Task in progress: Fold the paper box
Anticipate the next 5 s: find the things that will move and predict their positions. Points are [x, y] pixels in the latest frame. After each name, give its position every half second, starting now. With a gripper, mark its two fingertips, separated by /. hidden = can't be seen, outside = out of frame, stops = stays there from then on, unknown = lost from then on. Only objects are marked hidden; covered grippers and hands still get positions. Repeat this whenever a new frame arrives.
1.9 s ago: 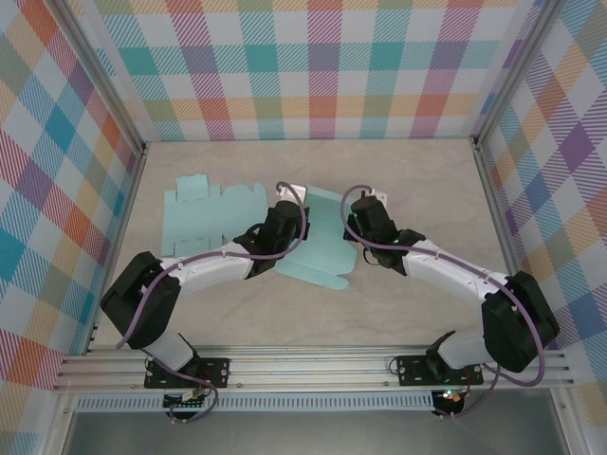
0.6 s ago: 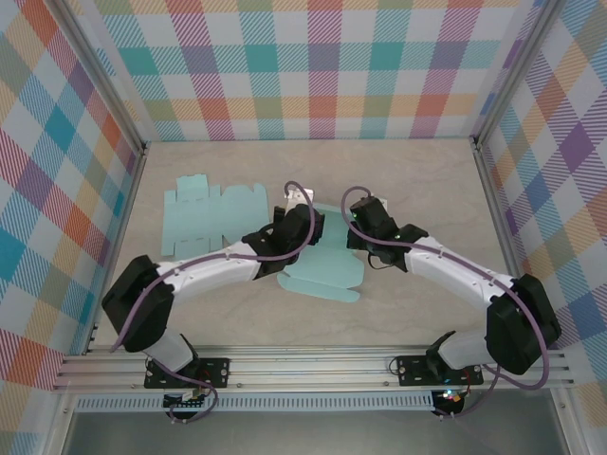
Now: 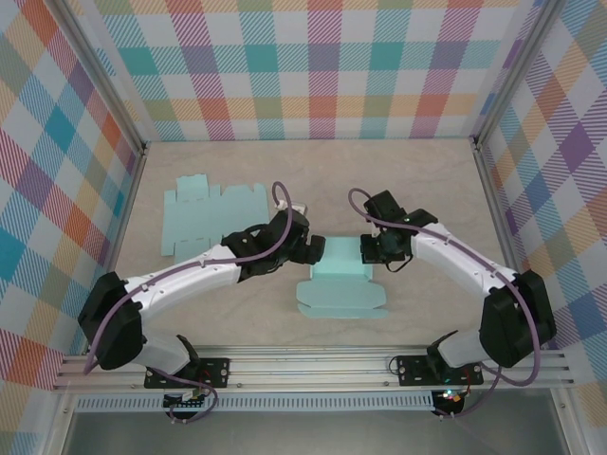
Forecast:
light blue paper box: [341, 276] [345, 272] [349, 268] [350, 266] [348, 265] [346, 263] [347, 260] [347, 258] [348, 252] [349, 244] [348, 244]
robot's left gripper: [282, 234]/[316, 242] [277, 243]/[311, 251] [255, 237]/[291, 239] [244, 232]/[281, 231] [243, 233]/[276, 232] [248, 231]/[274, 232] [272, 235]/[287, 237] [282, 253]/[293, 255] [314, 272]/[324, 274] [308, 250]/[320, 252] [301, 247]/[308, 248]
robot's right gripper: [368, 256]/[370, 256] [368, 262]/[370, 262] [370, 260]/[372, 259] [370, 259]/[372, 258] [344, 237]/[375, 226] [372, 220]/[413, 215] [382, 289]/[408, 293] [367, 286]/[378, 291] [374, 240]/[383, 245] [404, 232]/[417, 239] [393, 258]/[404, 264]

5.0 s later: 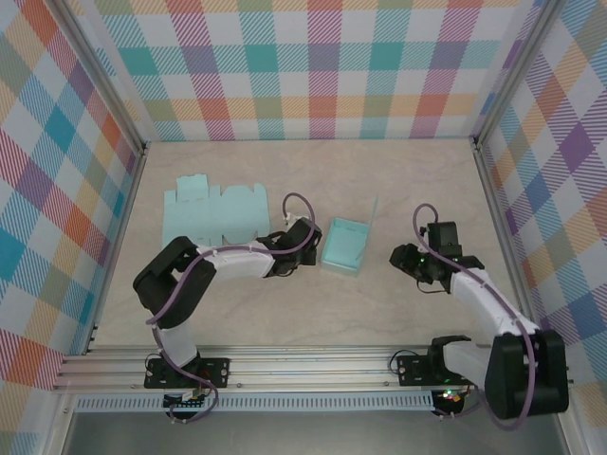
light blue paper box: [348, 244] [358, 238] [362, 235] [361, 235] [359, 230] [347, 223] [323, 222] [322, 231] stops
robot's left gripper: [301, 247]/[308, 247] [328, 264]/[334, 265] [333, 262]/[343, 265] [318, 219]/[330, 228] [325, 221]/[333, 229] [318, 228]/[319, 229] [297, 239]/[298, 239] [289, 242]/[304, 247] [257, 220]/[276, 224] [273, 214]/[289, 223] [283, 209]/[292, 215]
robot's right gripper: [394, 258]/[404, 264] [374, 234]/[377, 235] [378, 216]/[385, 220] [409, 241]/[427, 247] [403, 247]/[434, 258] [404, 246]/[435, 258] [406, 244]/[437, 257] [406, 246]/[437, 259] [386, 239]/[411, 243] [357, 223]/[380, 218] [349, 216]/[364, 211]

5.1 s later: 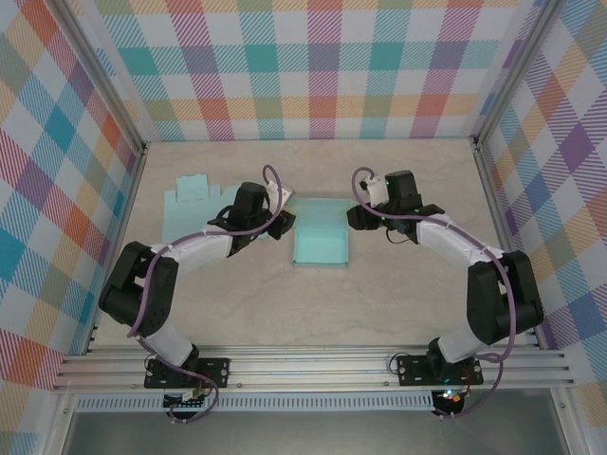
light blue paper box: [322, 230] [320, 227] [323, 212] [327, 203] [328, 205] [328, 207] [325, 217] stops
robot's left gripper: [284, 210]/[291, 215] [290, 213]/[290, 213] [299, 205]/[299, 205] [304, 196]/[305, 196] [305, 198]/[305, 198] [304, 202]/[304, 202] [300, 220]/[304, 219] [283, 235]/[310, 235] [244, 246]/[276, 239] [262, 199]/[296, 195] [277, 215]/[303, 214]
robot's right gripper: [348, 216]/[361, 211] [350, 215]/[351, 215] [354, 202]/[354, 202] [353, 191]/[354, 191] [351, 195]/[352, 195] [349, 197]/[350, 197] [348, 213]/[349, 213] [348, 229]/[348, 229] [345, 231]/[353, 231] [351, 229]/[375, 227] [354, 209]/[387, 211]

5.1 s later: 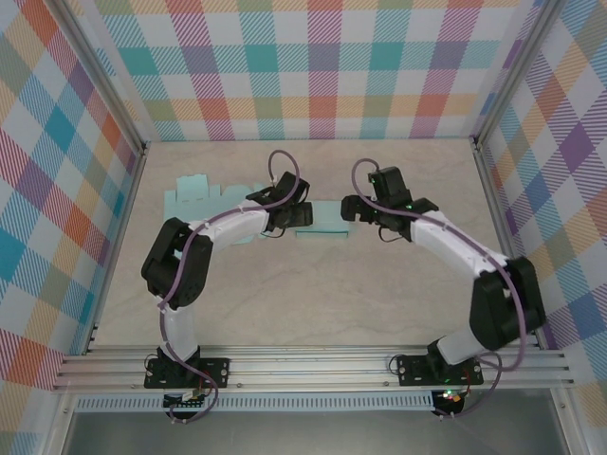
light blue paper box: [322, 219] [320, 228] [318, 238] [317, 248] [316, 245] [315, 241] [315, 239] [323, 244] [330, 248] stops
robot's left gripper: [278, 215]/[303, 214] [286, 222]/[302, 220] [291, 231]/[301, 230] [277, 240]/[292, 238] [286, 240]/[293, 239] [286, 234]/[286, 234] [286, 233]/[286, 233] [271, 225]/[291, 227] [305, 247]/[318, 279] [312, 239]/[319, 266] [314, 251]/[315, 264]
robot's right gripper: [348, 208]/[380, 210] [342, 223]/[362, 227] [344, 228]/[359, 236] [341, 230]/[354, 238] [341, 234]/[352, 242] [333, 235]/[344, 243] [326, 234]/[331, 241] [336, 235]/[339, 244] [344, 244]/[347, 255] [346, 247]/[350, 259] [346, 244]/[351, 260]

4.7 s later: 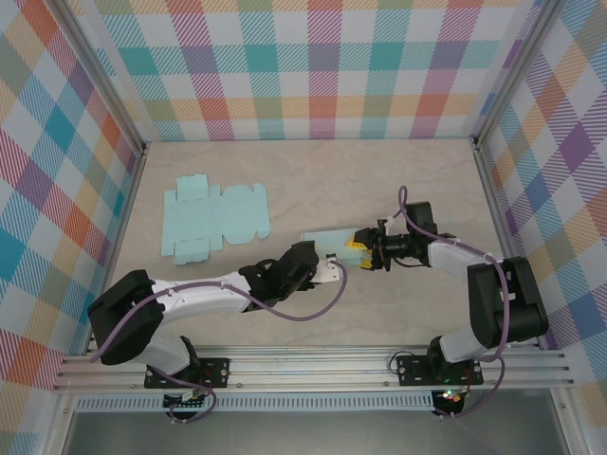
light blue paper box: [332, 247] [333, 254] [333, 262] stops
robot's left gripper: [314, 247]/[317, 264] [311, 252]/[312, 265] [311, 263]/[311, 275] [317, 254]/[317, 278] [308, 224]/[316, 255] [267, 229]/[291, 244] [283, 231]/[300, 243] [282, 235]/[299, 247] [289, 249]/[302, 260] [293, 246]/[302, 252] [302, 248]/[302, 248]
robot's right gripper: [346, 246]/[350, 258] [354, 238]/[360, 257] [384, 227]/[393, 241] [374, 246]/[389, 251] [370, 241]/[386, 242] [367, 249]/[383, 248] [364, 252]/[378, 250] [364, 254]/[377, 251] [361, 253]/[372, 250] [362, 252]/[365, 251] [362, 252]/[363, 252]

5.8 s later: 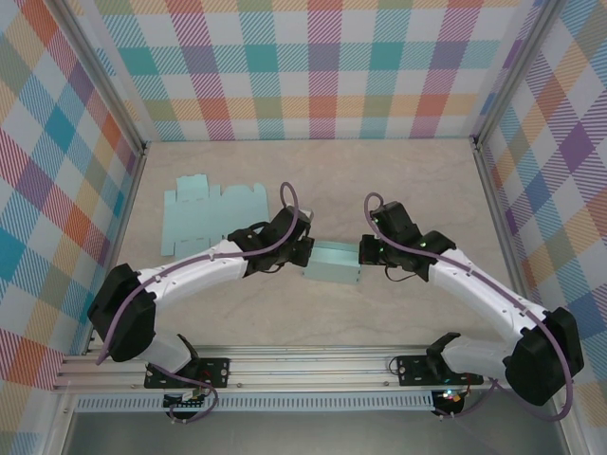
light blue paper box: [333, 263] [332, 262] [331, 264] [329, 277] [331, 270] [333, 249] [331, 240] [327, 242] [323, 245] [320, 250] [319, 252]
robot's left gripper: [305, 246]/[305, 246] [305, 245]/[305, 245] [305, 247]/[305, 247] [302, 256]/[302, 256] [305, 249]/[305, 250] [306, 223]/[306, 223] [305, 222]/[305, 222] [297, 229]/[314, 235] [280, 229]/[313, 232] [267, 240]/[299, 233] [277, 248]/[302, 242]
robot's right gripper: [361, 250]/[362, 250] [361, 247]/[361, 247] [361, 248]/[361, 248] [357, 262]/[357, 262] [359, 258]/[360, 258] [359, 231]/[360, 231] [357, 231]/[357, 231] [351, 232]/[352, 232] [344, 235]/[344, 235] stops

